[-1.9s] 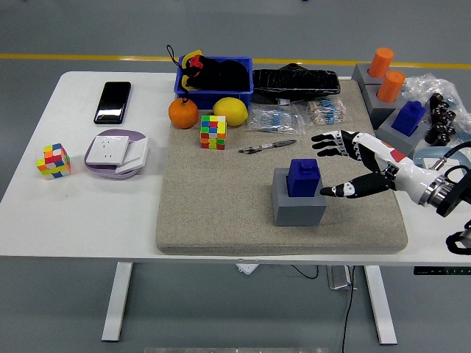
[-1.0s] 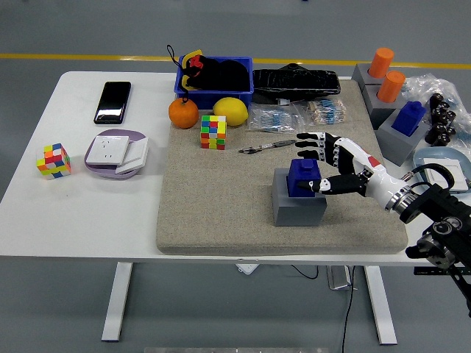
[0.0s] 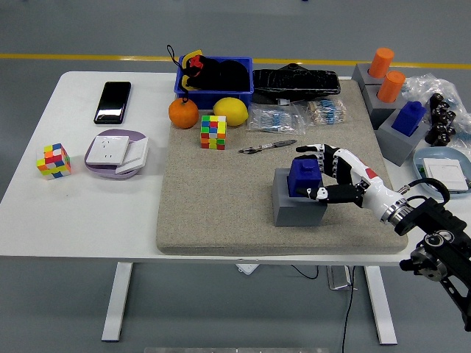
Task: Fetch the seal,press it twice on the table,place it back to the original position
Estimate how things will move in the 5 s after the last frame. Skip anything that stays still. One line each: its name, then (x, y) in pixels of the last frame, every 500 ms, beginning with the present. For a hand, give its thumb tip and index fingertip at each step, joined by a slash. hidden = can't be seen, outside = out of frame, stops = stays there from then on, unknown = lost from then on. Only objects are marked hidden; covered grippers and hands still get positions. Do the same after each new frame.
dark blue block seal: (305, 178) (306, 179) (304, 176) (311, 160) (356, 135) (363, 158) (359, 180) (354, 185) (345, 163) (323, 157) (303, 171)
black and white robot hand: (297, 191)/(297, 149) (299, 188)/(299, 157) (297, 184)/(297, 153) (305, 170)/(303, 138) (349, 143)/(352, 113) (354, 163)/(359, 136) (350, 184)/(355, 159) (345, 190)/(350, 164) (335, 169)/(339, 141) (315, 166)/(316, 135) (295, 178)/(295, 148)

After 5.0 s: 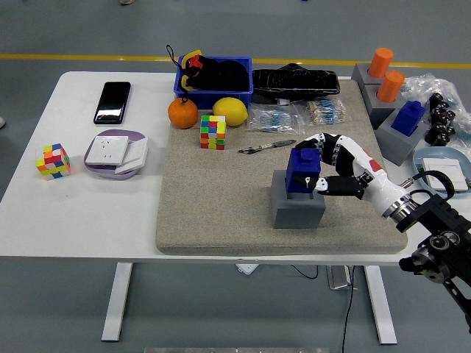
dark blue block seal: (303, 171) (300, 176) (299, 176) (302, 176) (305, 175) (304, 177) (303, 178) (303, 179) stops
black and white robot hand: (295, 178)/(295, 148) (291, 182)/(292, 153) (290, 182)/(291, 154) (295, 181)/(295, 154) (298, 180)/(298, 153) (296, 182)/(296, 155) (296, 184)/(296, 156) (295, 186)/(296, 158) (295, 188)/(296, 161) (293, 195)/(289, 161) (293, 196)/(288, 158)

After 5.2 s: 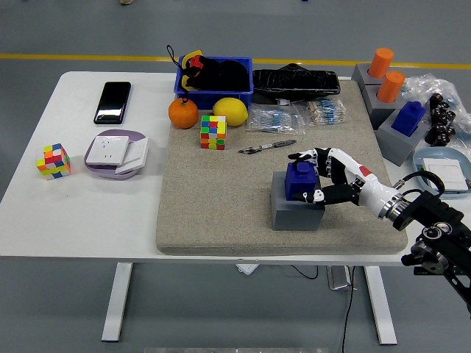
black and white robot hand: (293, 196)/(288, 157) (292, 190)/(289, 144) (305, 175)/(304, 127) (327, 157)/(330, 110) (405, 116)/(406, 91) outside outside outside outside outside outside

